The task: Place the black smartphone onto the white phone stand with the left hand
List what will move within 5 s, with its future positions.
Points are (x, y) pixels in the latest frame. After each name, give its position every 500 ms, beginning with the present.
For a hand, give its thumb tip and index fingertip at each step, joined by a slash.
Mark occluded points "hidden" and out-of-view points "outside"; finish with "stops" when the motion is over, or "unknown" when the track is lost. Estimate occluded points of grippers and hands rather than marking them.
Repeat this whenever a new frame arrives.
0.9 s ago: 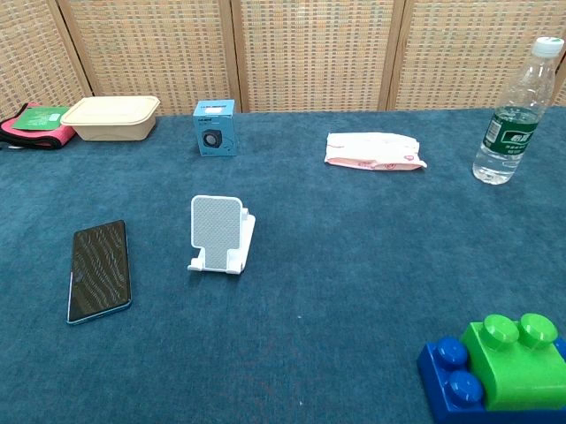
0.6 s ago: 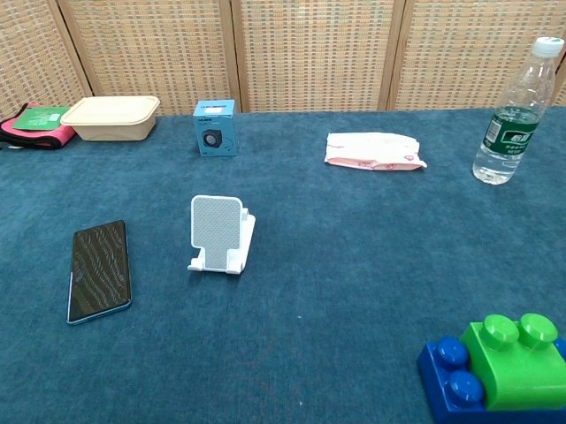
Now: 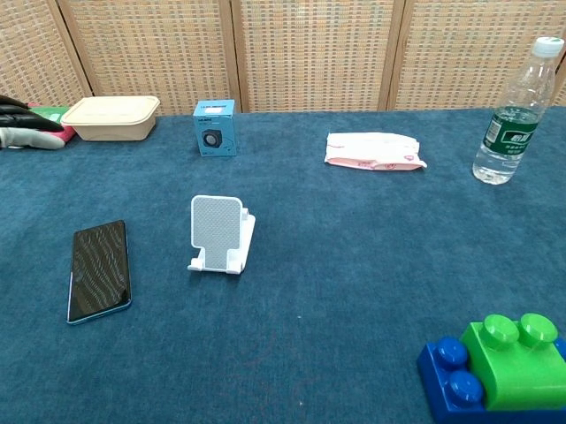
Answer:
black smartphone: (99, 271) (99, 271) (99, 271) (99, 271) (92, 273) (109, 235) (154, 162) (184, 173) (203, 185) (215, 201) (216, 205)
silver five-fingered robot hand: (0, 199)/(65, 144) (32, 260)/(129, 215) (47, 277)/(149, 237) (55, 283)/(154, 246) (59, 280)/(140, 252) (78, 243)/(145, 218) (126, 159)/(194, 148) (156, 164)/(226, 173) (174, 179)/(242, 192) (186, 197)/(253, 208) (184, 201)/(258, 214)

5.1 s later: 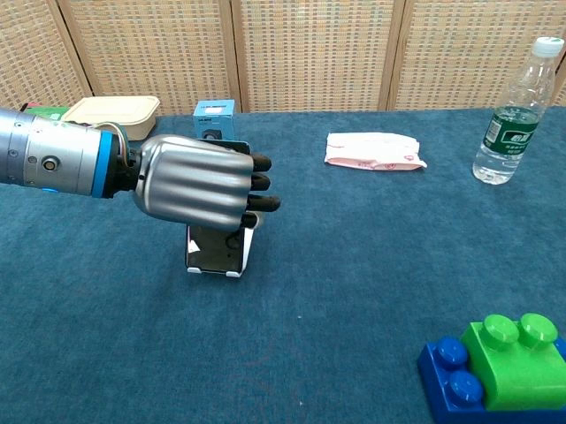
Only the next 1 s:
silver five-fingered robot hand: (184, 202)/(259, 216) (164, 193)/(288, 217) (152, 112)/(272, 42)

